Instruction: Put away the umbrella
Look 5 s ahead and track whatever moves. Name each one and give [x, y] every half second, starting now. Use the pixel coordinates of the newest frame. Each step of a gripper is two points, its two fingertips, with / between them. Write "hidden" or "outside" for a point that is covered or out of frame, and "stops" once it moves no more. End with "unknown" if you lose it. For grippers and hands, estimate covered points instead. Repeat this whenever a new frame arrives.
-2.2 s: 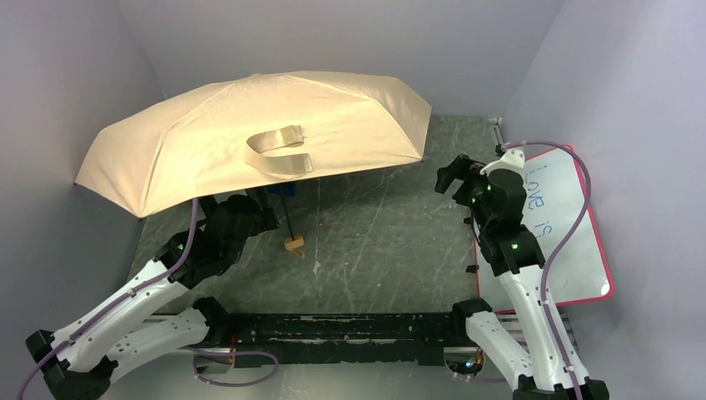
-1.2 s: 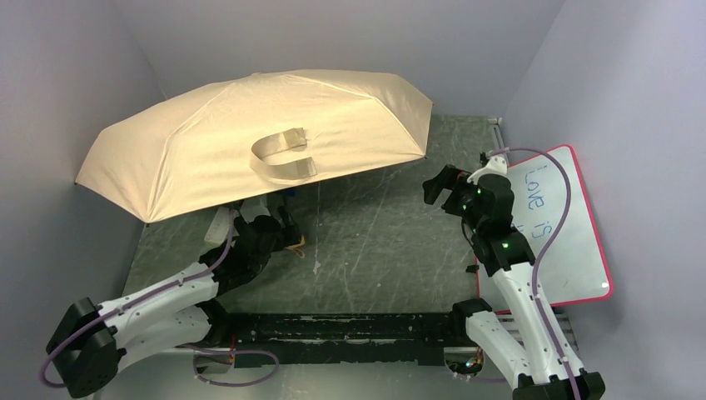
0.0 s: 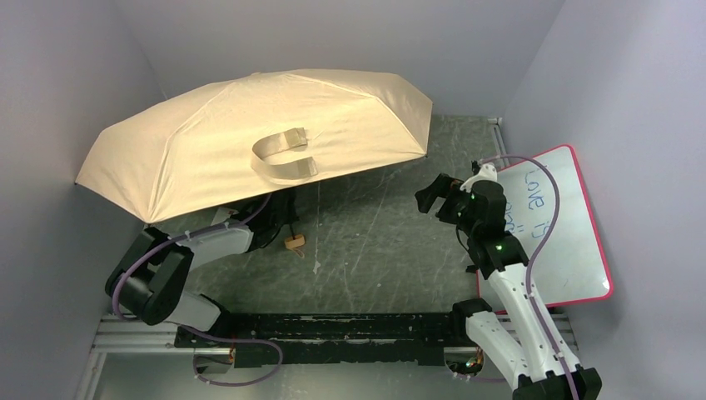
beige umbrella with black lining: [255, 139] [266, 118] [315, 110] [370, 123] [399, 142] [403, 148] [404, 146] [401, 140] [403, 158] [408, 195] [410, 203]
robot's left gripper: [294, 207]/[295, 207] [297, 192]/[298, 192] [328, 191]/[329, 191] [362, 218]/[363, 218] [376, 233]/[377, 234] [382, 239]/[383, 240] [383, 239]/[384, 239] [380, 227]/[389, 234] [367, 202]/[382, 218] [381, 169]/[394, 182] [409, 167]/[411, 172]
robot's right gripper: [418, 193]/[446, 201] [407, 200]/[431, 209] [392, 200]/[410, 206] [393, 171]/[406, 172] [393, 156]/[404, 161] [391, 147]/[400, 152] [385, 140]/[387, 141] [383, 138]/[384, 138] [383, 135]/[383, 135] [387, 139]/[386, 138] [388, 141]/[388, 139]

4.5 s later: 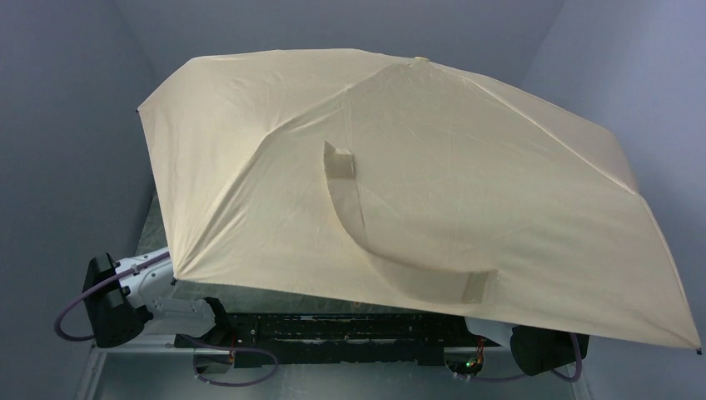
beige umbrella with black lining: [408, 197] [410, 203] [408, 194] [390, 173] [382, 162] [385, 157] [386, 153] [388, 153] [396, 156] [405, 162] [401, 182]
robot's left gripper: [382, 168]/[394, 180] [410, 167]/[412, 172] [411, 168]/[411, 169] [393, 147]/[394, 148] [393, 157]/[394, 158] [397, 165]/[398, 165] [390, 167]/[392, 167] [391, 167]/[392, 167] [379, 174]/[394, 181] [365, 171]/[382, 182] [389, 176]/[399, 187]
robot's right gripper: [387, 139]/[386, 138] [388, 141]/[388, 139] [390, 142]/[389, 138] [395, 144]/[398, 135] [396, 136]/[401, 131] [395, 127]/[401, 127] [380, 144]/[389, 143] [376, 126]/[385, 127] [374, 131]/[376, 131] stops

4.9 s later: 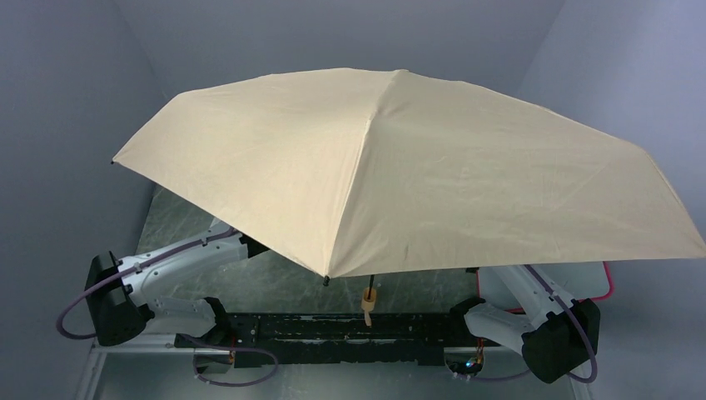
beige umbrella with black lining: [402, 181] [399, 190] [397, 196] [391, 192] [381, 179] [369, 178] [361, 191] [365, 192] [370, 187] [370, 189] [372, 195]
robot's left gripper: [387, 175]/[397, 186] [404, 179]/[408, 183] [405, 180]/[406, 181] [404, 178]/[405, 179] [389, 170]/[390, 170] [379, 177]/[380, 178] [377, 185]/[378, 186] [382, 188]/[382, 188] stops
robot's right gripper: [373, 129]/[373, 129] [373, 130]/[373, 129] [374, 131]/[374, 131] [375, 131]/[375, 130] [378, 137]/[380, 133] [380, 143]/[387, 138] [382, 148]/[389, 142] [384, 137]/[391, 131] [381, 121]/[384, 118] [375, 117]/[376, 114] [373, 115]/[373, 114]

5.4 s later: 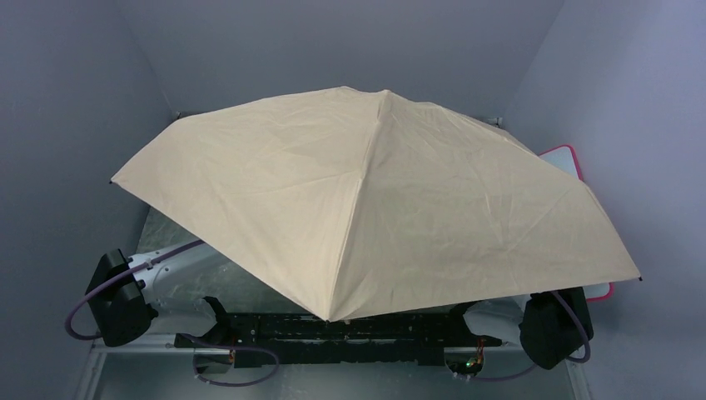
beige umbrella with black lining: [376, 207] [381, 203] [379, 187] [382, 173] [388, 161] [412, 150] [402, 157] [398, 153] [401, 153] [400, 171] [400, 172]
robot's left gripper: [386, 192]/[387, 193] [384, 209]/[385, 209] [378, 202]/[386, 210] [364, 225]/[371, 234] [357, 246]/[357, 246] [349, 253]/[350, 253] [364, 214]/[365, 215] [359, 200]/[360, 201] [348, 209]/[351, 211] [339, 226]/[355, 236] [339, 232]/[352, 240]
robot's right gripper: [374, 127]/[374, 126] [375, 165]/[377, 165] [373, 145]/[375, 145] [385, 122]/[387, 123] [392, 114]/[394, 115] [388, 150]/[390, 151] [362, 180]/[364, 181] [358, 161]/[360, 164] [353, 171]/[355, 175] [366, 184]/[368, 188] [368, 185]/[371, 188]

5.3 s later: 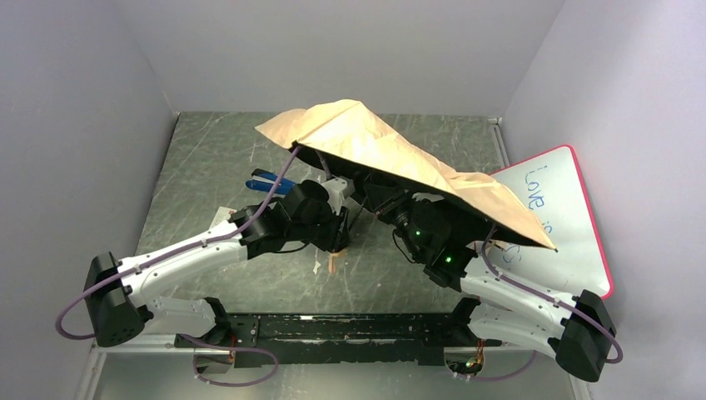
beige umbrella with black lining: [400, 173] [398, 177] [395, 184] [403, 167] [397, 171] [384, 169] [375, 150] [372, 163] [376, 180] [386, 185] [392, 188]
robot's left gripper: [345, 238]/[352, 243] [350, 241]/[351, 241] [349, 238]/[349, 238] [349, 230]/[349, 230] [345, 229]/[345, 229] [348, 223]/[348, 223] [337, 204]/[337, 204] [326, 219]/[326, 219] [339, 234]/[339, 234] [348, 226]/[348, 226] [356, 228]/[357, 228]
robot's right gripper: [368, 185]/[372, 187] [365, 188]/[369, 190] [358, 202]/[361, 204] [362, 184]/[366, 187] [358, 183]/[361, 186] [346, 205]/[349, 208] [332, 182]/[335, 185] [326, 198]/[328, 202] [341, 215]/[345, 218] [355, 219]/[366, 228] [370, 238]/[383, 246]

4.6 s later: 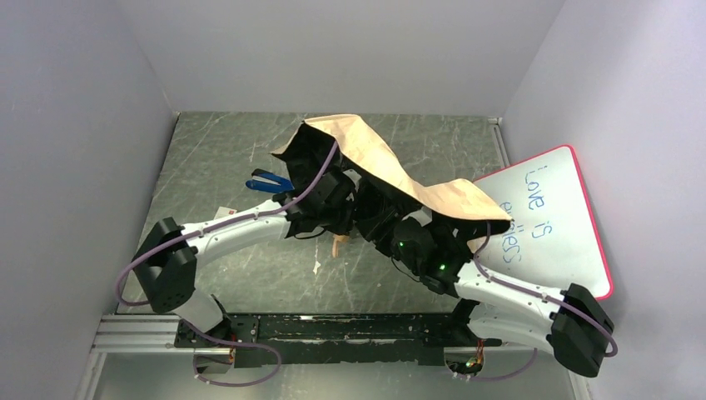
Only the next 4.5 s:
beige umbrella with black lining: [388, 186] [393, 189] [387, 185] [379, 175] [374, 179] [371, 193] stops
robot's left gripper: [350, 226]/[351, 226] [356, 228]/[357, 228] [357, 227]/[357, 227] [352, 216]/[355, 217] [332, 226]/[350, 235] [319, 252]/[329, 258] [331, 223]/[341, 232] [339, 190]/[344, 193] [355, 196]/[358, 198] [310, 128]/[311, 128]
robot's right gripper: [358, 222]/[370, 231] [369, 243]/[382, 250] [355, 247]/[372, 253] [354, 250]/[369, 251] [352, 243]/[368, 242] [357, 210]/[368, 209] [363, 174]/[377, 174] [390, 176]/[398, 176] [388, 194]/[395, 195] [418, 160]/[426, 163]

